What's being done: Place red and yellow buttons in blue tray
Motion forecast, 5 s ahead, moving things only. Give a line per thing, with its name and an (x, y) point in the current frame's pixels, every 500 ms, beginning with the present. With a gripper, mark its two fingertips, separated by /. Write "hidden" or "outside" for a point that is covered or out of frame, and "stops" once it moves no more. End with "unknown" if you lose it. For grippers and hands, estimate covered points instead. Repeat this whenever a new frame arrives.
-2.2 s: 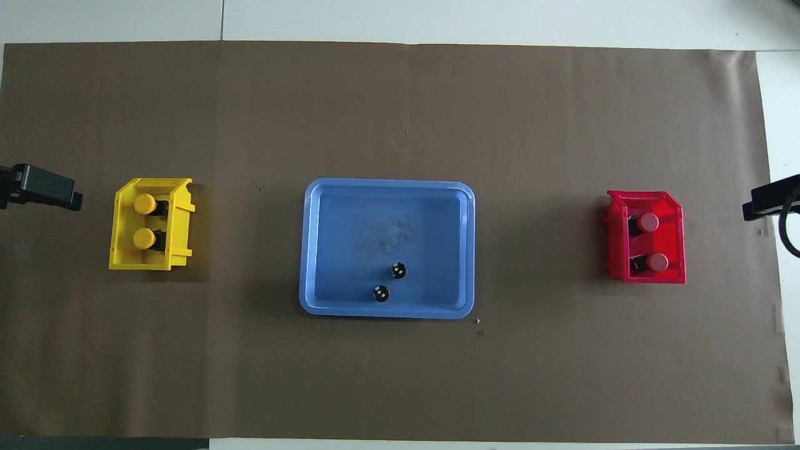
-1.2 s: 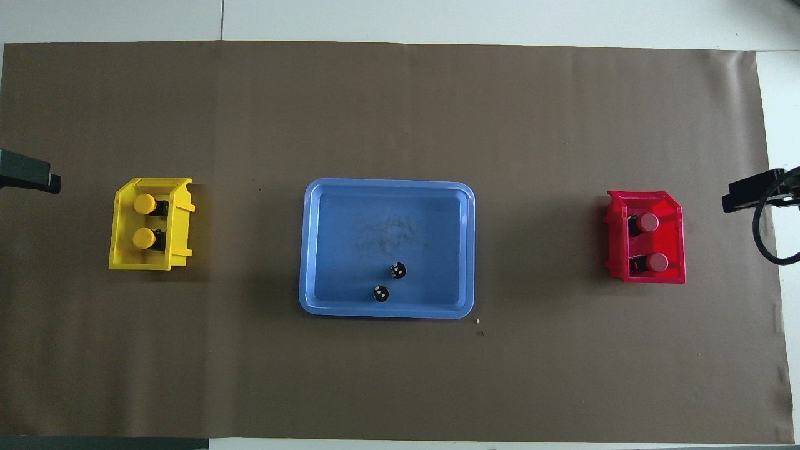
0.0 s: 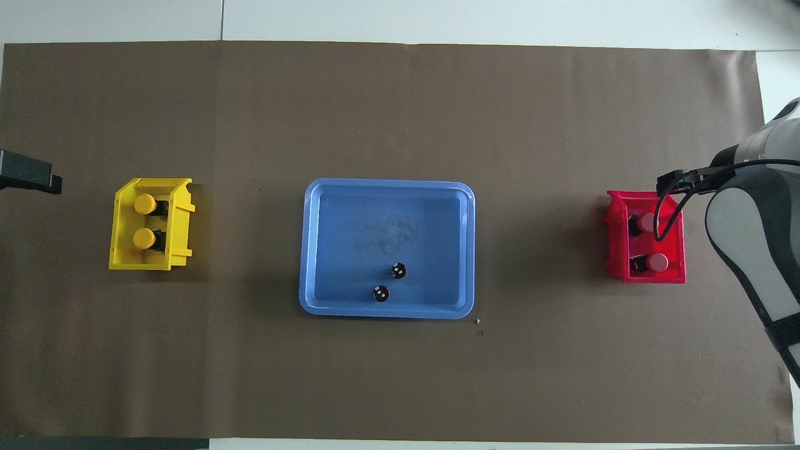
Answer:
red push button: (644, 224) (644, 224) (644, 224) (644, 224) (644, 224) (651, 212) (592, 194) hidden hidden hidden (400, 228)
yellow push button: (150, 205) (150, 205) (150, 205) (150, 205) (150, 205) (150, 205) (150, 205) (150, 205) (142, 202) (145, 196) (206, 187)
robot's left gripper: (52, 184)/outside (52, 184)/outside (57, 225)/outside (63, 214)/outside (127, 198)/(79, 205) (145, 194)/(110, 199) (155, 200)/(121, 205) (153, 206)/(132, 208) (151, 205)/(132, 207) (110, 188)/(87, 190) (214, 182)/(191, 187)
robot's right gripper: (701, 187)/(661, 189) (678, 199)/(648, 201) (671, 214)/(642, 216) (666, 216)/(637, 218) (662, 219)/(635, 221) (671, 211)/(651, 215) (616, 168)/(592, 170) (433, 210)/(412, 207) (410, 225)/(391, 223) (435, 214)/(388, 207) (648, 193)/(592, 194)

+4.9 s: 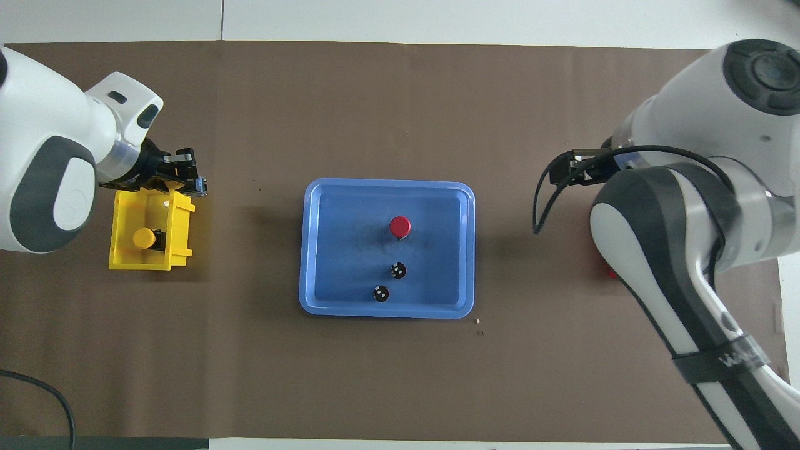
red push button: hidden (650, 262) (650, 262) (650, 262) (650, 262) (652, 261) (640, 244) (523, 199) (441, 207) hidden hidden
yellow push button: (186, 185) (332, 202) hidden (360, 226) stops
yellow push button: (149, 239) hidden (149, 239) hidden (149, 239) (149, 239) (149, 239) (149, 239) (149, 239) (140, 230) (159, 210)
robot's left gripper: (192, 180)/(169, 185) (333, 212)/(313, 218) (368, 225)/(349, 232) (348, 209)/(311, 223) (156, 183)/(95, 193) (75, 191)/(13, 193) (124, 207)/(82, 208) (142, 221)/(108, 223) (153, 233)/(121, 236) (147, 234)/(127, 236) (126, 194)/(102, 197)
robot's right gripper: (624, 186)/(568, 185) (694, 229)/(648, 236) (680, 241)/(644, 246) (672, 251)/(638, 256) (670, 255)/(638, 260) (665, 262)/(641, 266) (684, 238)/(663, 243) (510, 200)/(488, 198) (460, 212)/(440, 209) (460, 223)/(440, 221) (482, 214)/(437, 208)

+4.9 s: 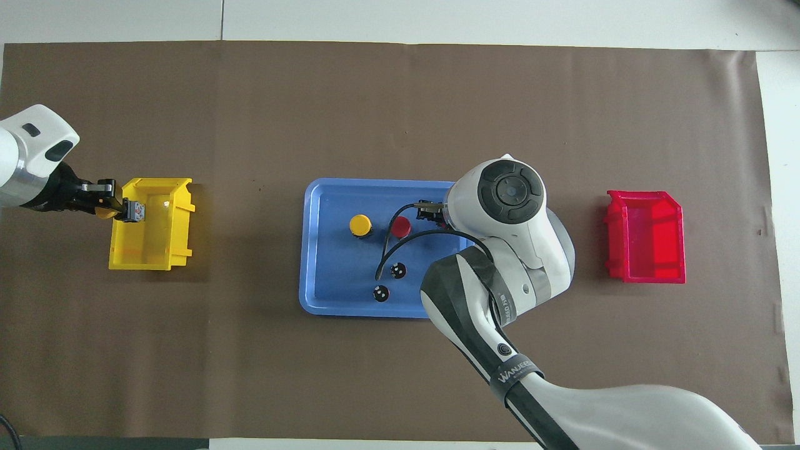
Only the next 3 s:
yellow push button: (120, 210) (265, 212) (309, 224) (322, 227) stops
robot's left gripper: (117, 205)/(94, 207) (273, 205)/(251, 211) (324, 222)/(304, 228) (326, 221)/(300, 229) (276, 206)/(223, 215) (132, 180)/(72, 188) (75, 191)/(5, 194)
robot's right gripper: (469, 219)/(434, 215) (621, 176)/(562, 164) outside/(732, 200) outside/(778, 214) outside/(770, 216) outside/(742, 213) outside/(745, 214)

